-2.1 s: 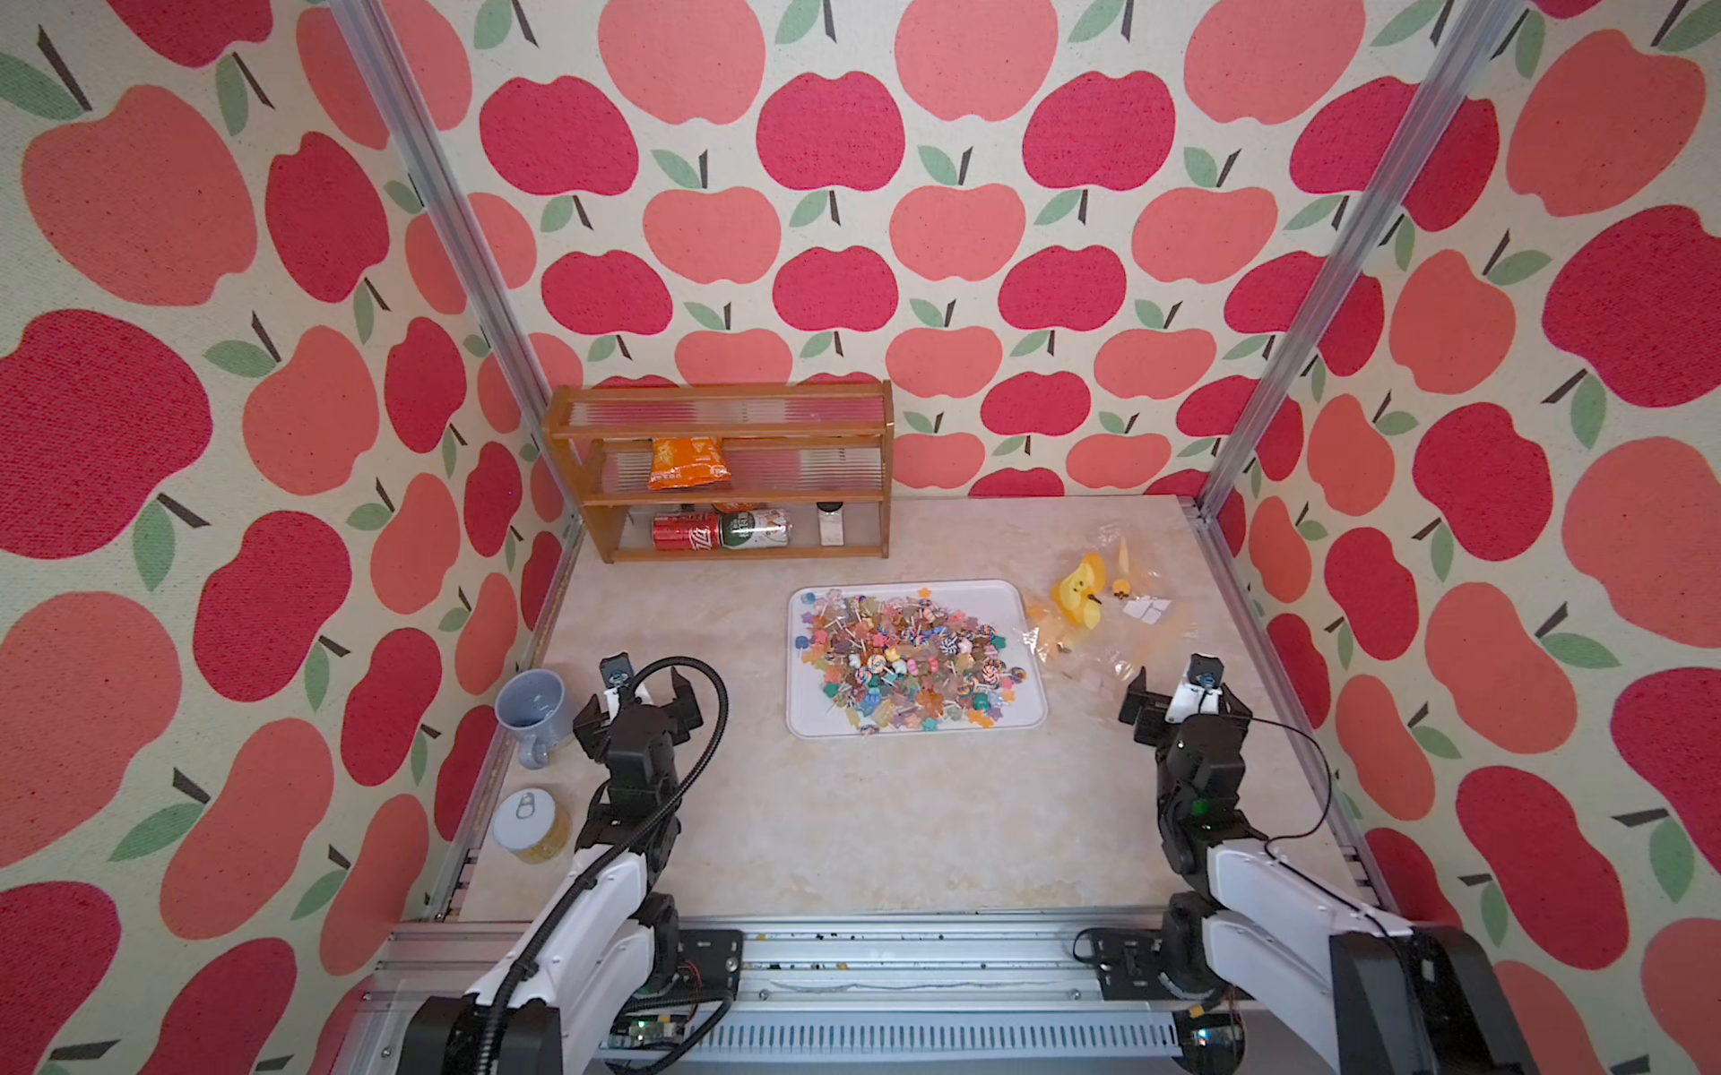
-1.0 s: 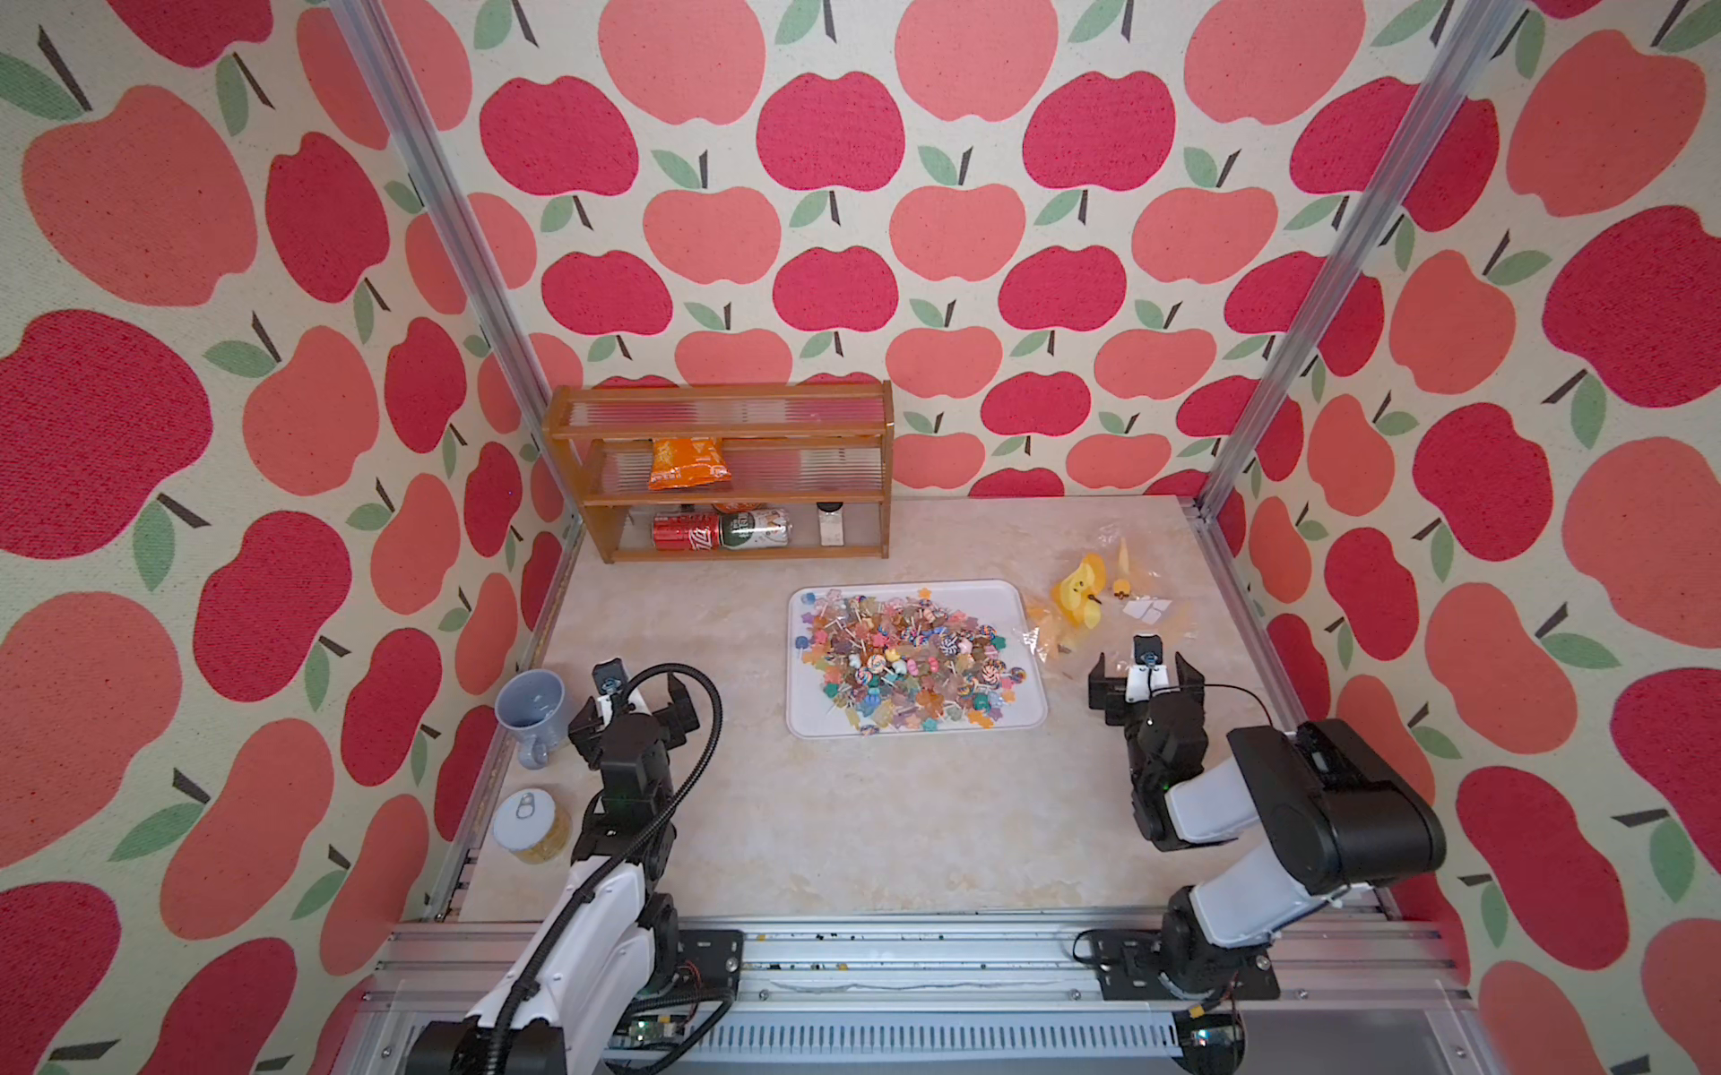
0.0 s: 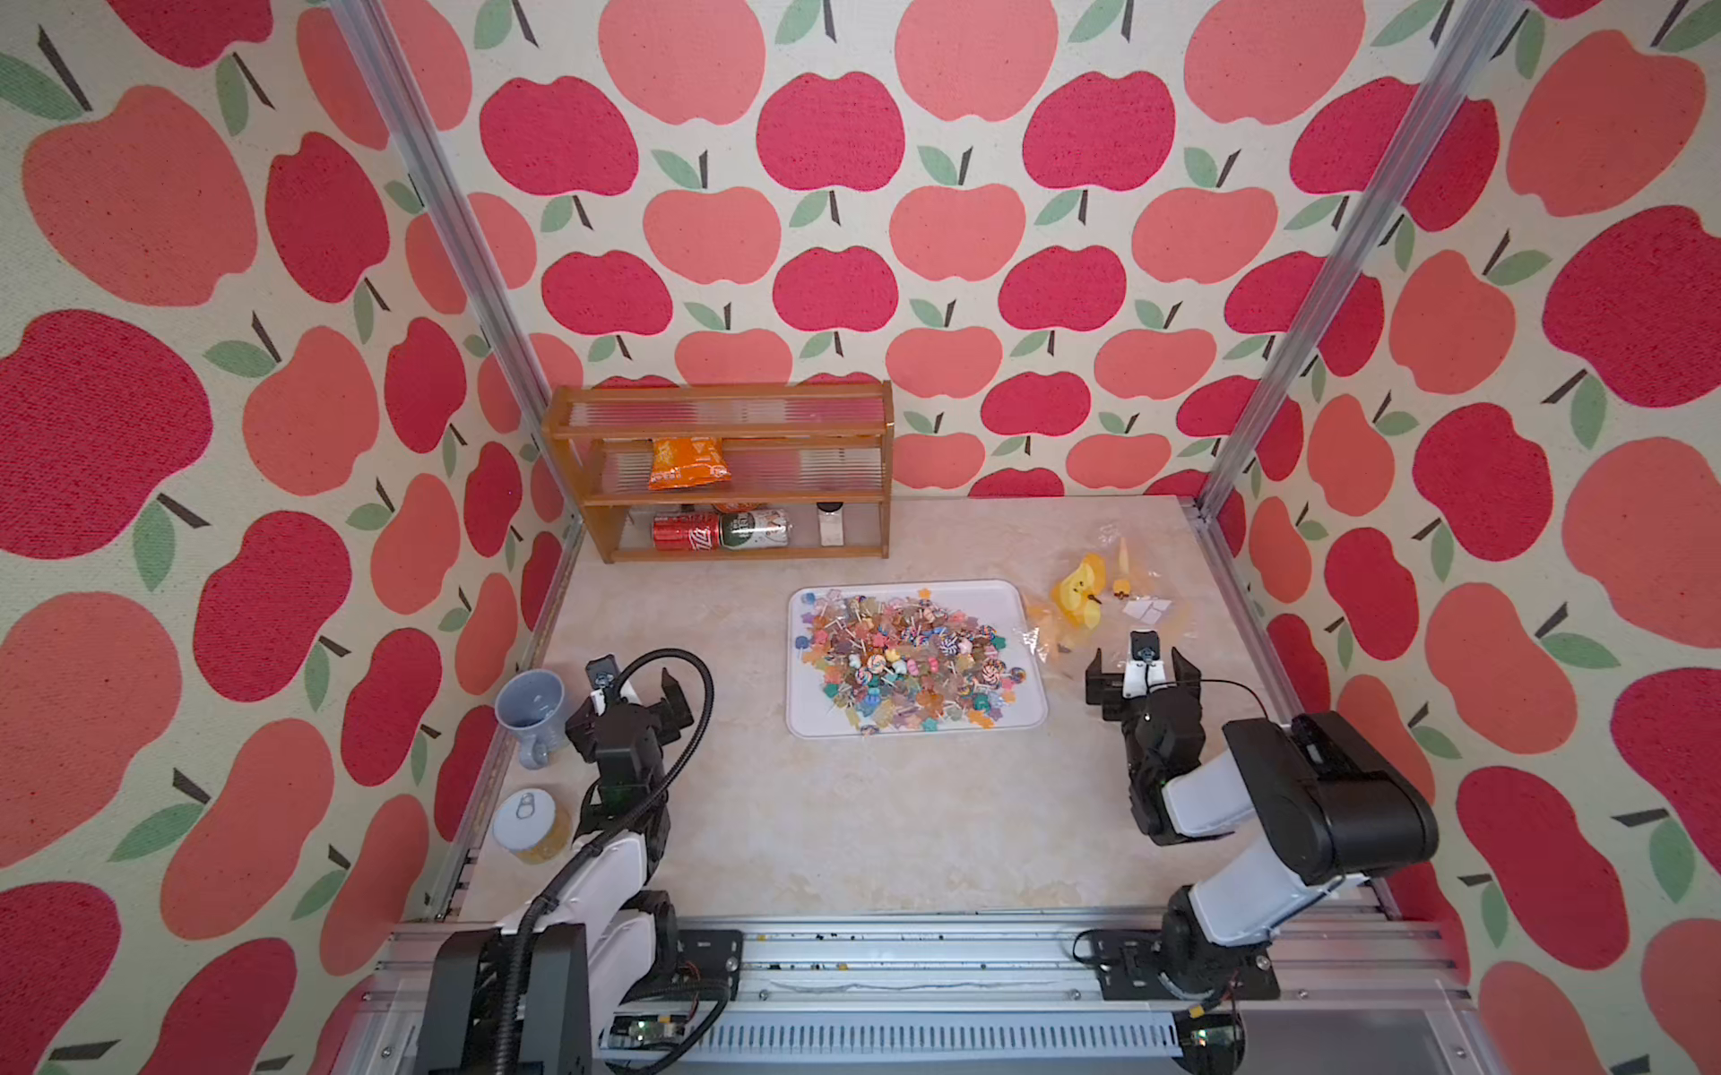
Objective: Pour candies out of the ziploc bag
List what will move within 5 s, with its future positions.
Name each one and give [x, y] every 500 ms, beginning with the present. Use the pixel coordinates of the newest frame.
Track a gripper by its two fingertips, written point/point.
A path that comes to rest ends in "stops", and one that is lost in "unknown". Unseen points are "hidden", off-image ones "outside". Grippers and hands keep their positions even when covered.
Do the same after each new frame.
robot's left gripper: [593, 701]/[661, 675] [618, 684]/[687, 668] [624, 671]/[693, 660] [629, 668]/[697, 659] [639, 670]/[707, 664] [649, 659]/[717, 660] [641, 639]/[706, 636] [637, 651]/[701, 644] stops

